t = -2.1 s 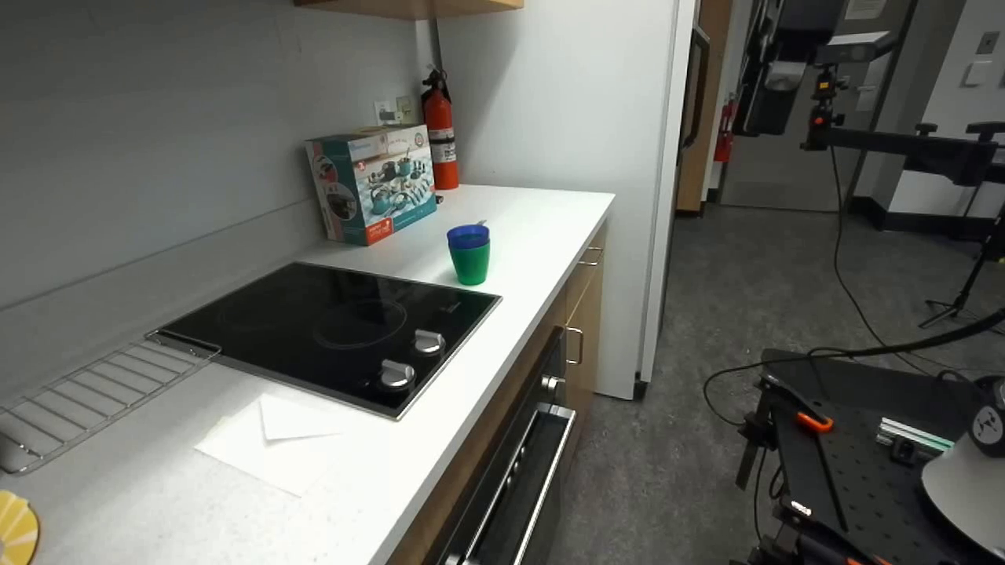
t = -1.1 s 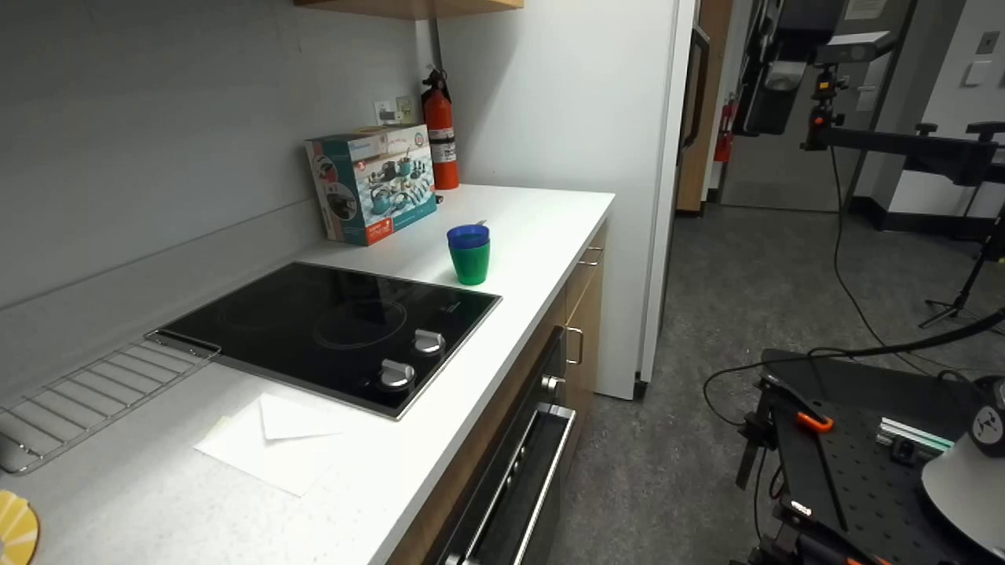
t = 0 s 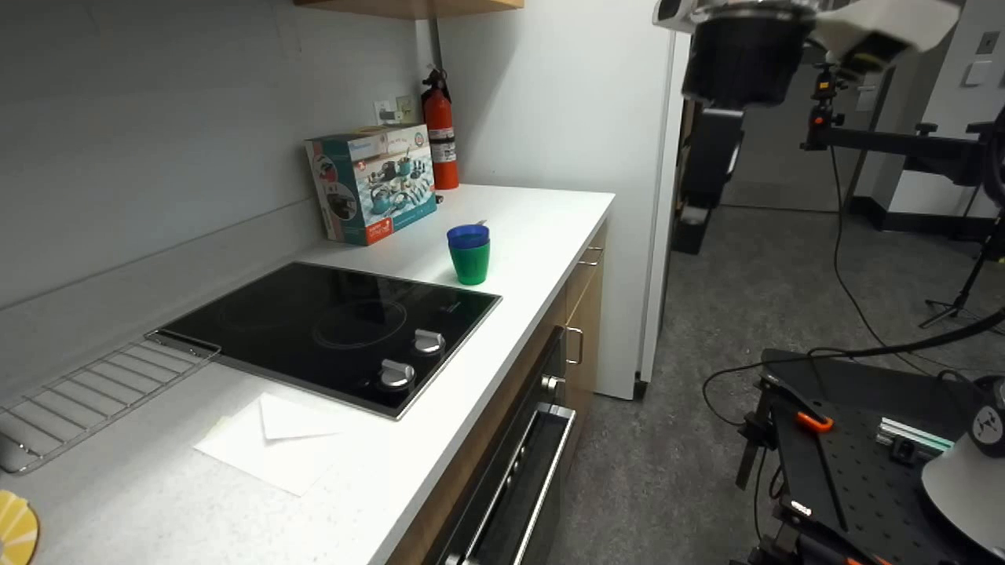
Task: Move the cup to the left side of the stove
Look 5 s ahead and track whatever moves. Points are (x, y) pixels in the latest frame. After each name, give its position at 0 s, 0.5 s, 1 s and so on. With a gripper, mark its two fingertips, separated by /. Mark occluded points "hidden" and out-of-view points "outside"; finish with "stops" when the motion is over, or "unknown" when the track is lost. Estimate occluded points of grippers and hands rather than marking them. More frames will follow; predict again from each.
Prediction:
gripper: (691, 231)/(682, 251) (652, 283)/(625, 307) (669, 306)/(643, 333) (632, 255)/(596, 270) (582, 222)/(541, 231) (578, 223)/(537, 232) (568, 218)/(524, 223) (554, 207)/(508, 210) (529, 207)/(488, 212) (512, 211)/(473, 219) (508, 221)/(470, 230)

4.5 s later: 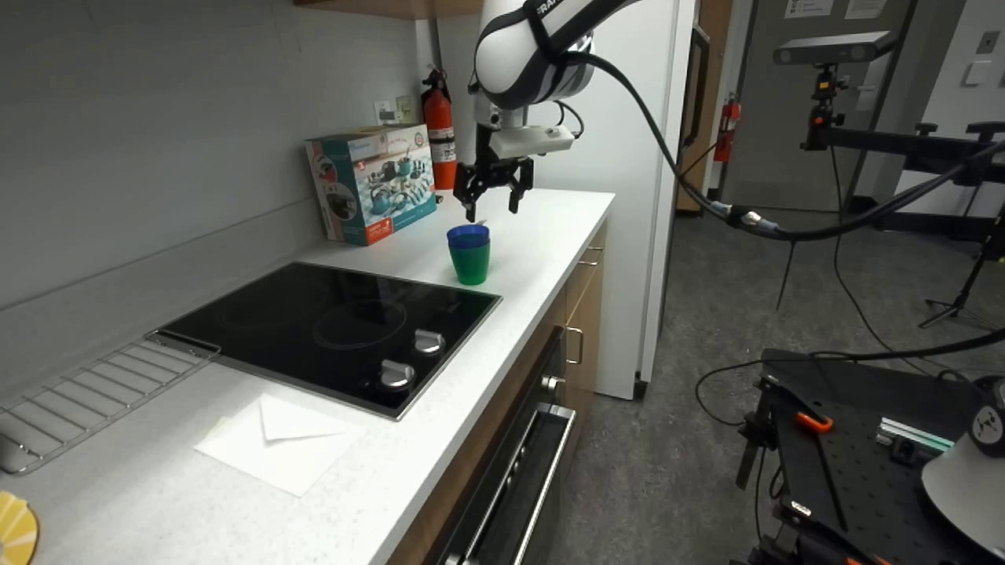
stacked blue and green cups: (470, 254) (470, 254) (470, 254) (470, 254) (465, 256) (448, 257) (412, 254) (366, 294) (331, 344) (320, 379) (292, 410)
gripper: (511, 211)/(472, 220) (508, 222)/(470, 232) (510, 234)/(472, 245) (498, 248)/(481, 253) (485, 253)/(482, 254) (470, 253)/(466, 254) (432, 244)/(429, 245) (389, 294)/(385, 295) (355, 345)/(351, 347) (346, 369)/(342, 372) (316, 393)/(313, 397)

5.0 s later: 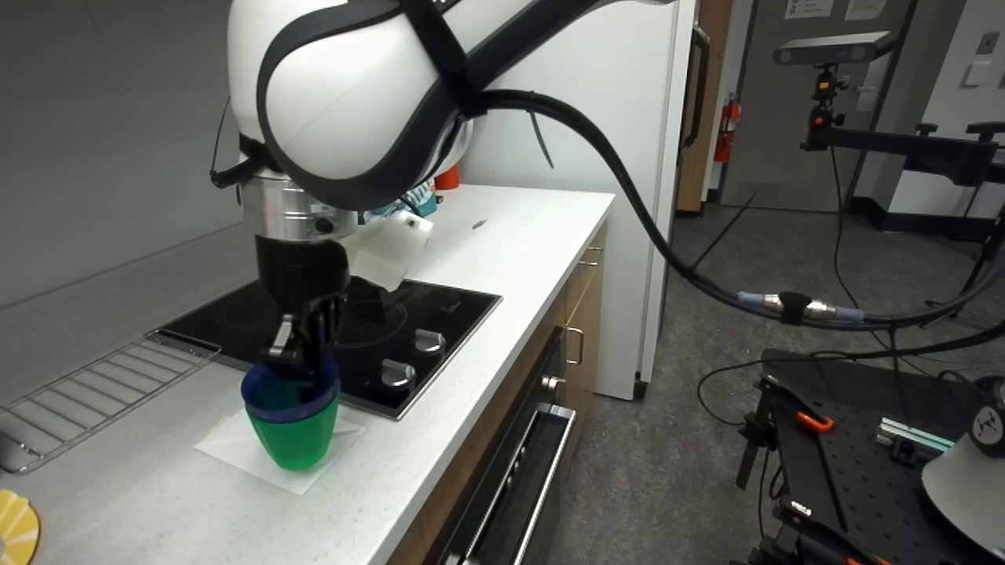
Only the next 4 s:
stacked blue and green cups: (292, 410) (320, 426) (341, 427) stops
gripper: (316, 393)/(313, 397) (339, 405)/(337, 410) (361, 393)/(354, 412) (357, 336)/(333, 380) (357, 274)/(315, 312) (423, 247)/(385, 279) (520, 226)/(497, 252) (601, 180)/(587, 197) (629, 155)/(620, 165)

